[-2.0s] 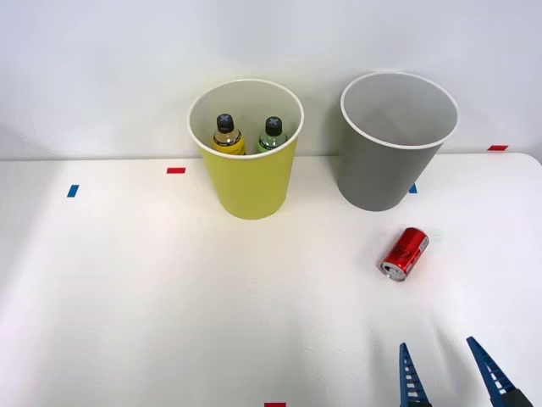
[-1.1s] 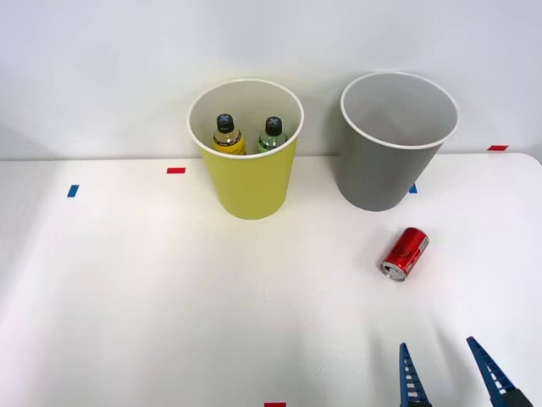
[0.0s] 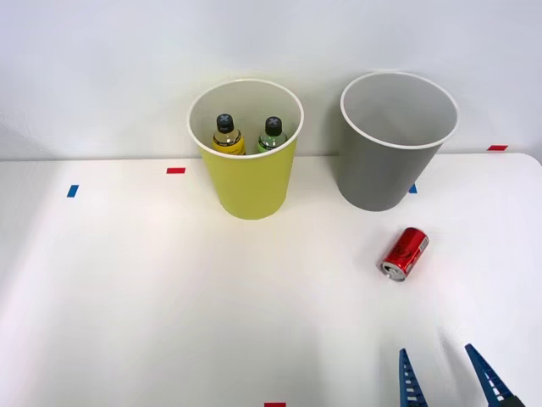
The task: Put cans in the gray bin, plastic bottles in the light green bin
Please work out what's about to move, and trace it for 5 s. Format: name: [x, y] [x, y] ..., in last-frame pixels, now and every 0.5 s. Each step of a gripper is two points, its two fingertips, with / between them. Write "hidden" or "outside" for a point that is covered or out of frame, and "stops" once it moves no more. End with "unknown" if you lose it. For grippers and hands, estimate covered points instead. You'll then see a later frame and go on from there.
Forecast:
robot's right gripper: [406, 353]/[467, 349] [427, 331]/[490, 331] [442, 303]/[508, 313] [451, 305]/[514, 339] [436, 270]/[485, 318] [418, 244]/[465, 285] [406, 241]/[451, 279] [399, 238]/[443, 275] [394, 235]/[436, 270] [389, 233]/[429, 266] [395, 241]/[418, 259]

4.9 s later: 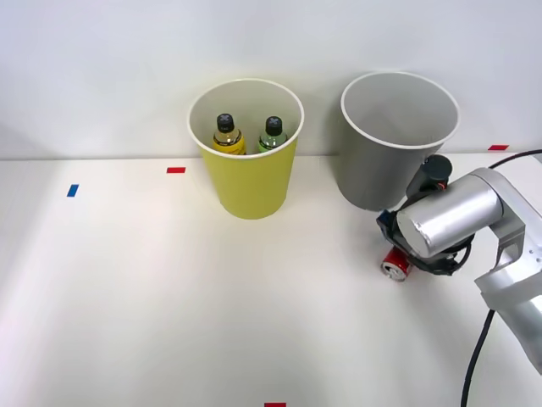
red soda can: [405, 254] [403, 254] [417, 244] [423, 231] [410, 196] [406, 111] [414, 58] [402, 88] [390, 119] hidden hidden
robot's right gripper: [390, 238]/[423, 262] [406, 247]/[408, 249] [415, 230]/[416, 231] [433, 230]/[434, 230] [404, 177]/[406, 177] [402, 67]/[404, 68] [420, 26]/[422, 26] [421, 36]/[422, 36] [389, 50]/[427, 50] [375, 55]/[429, 50] [404, 71]/[459, 73]

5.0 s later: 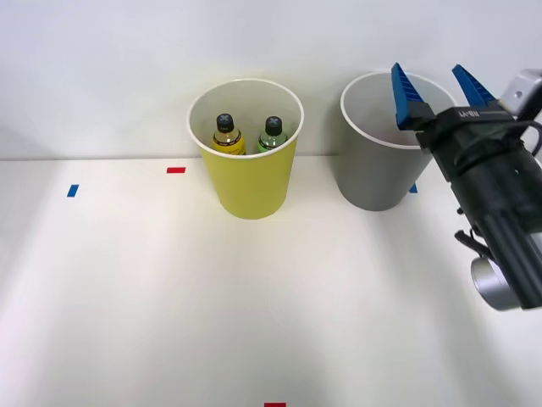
robot's right gripper: [404, 71]/[459, 73] [460, 145]/[519, 154] [478, 218]/[530, 241] [489, 249]/outside [483, 256]/[534, 282] [458, 274]/[518, 285] [428, 298]/[492, 289] [429, 316]/[493, 306] [433, 335]/[498, 326] [423, 352]/[486, 346] [424, 357]/[488, 351]

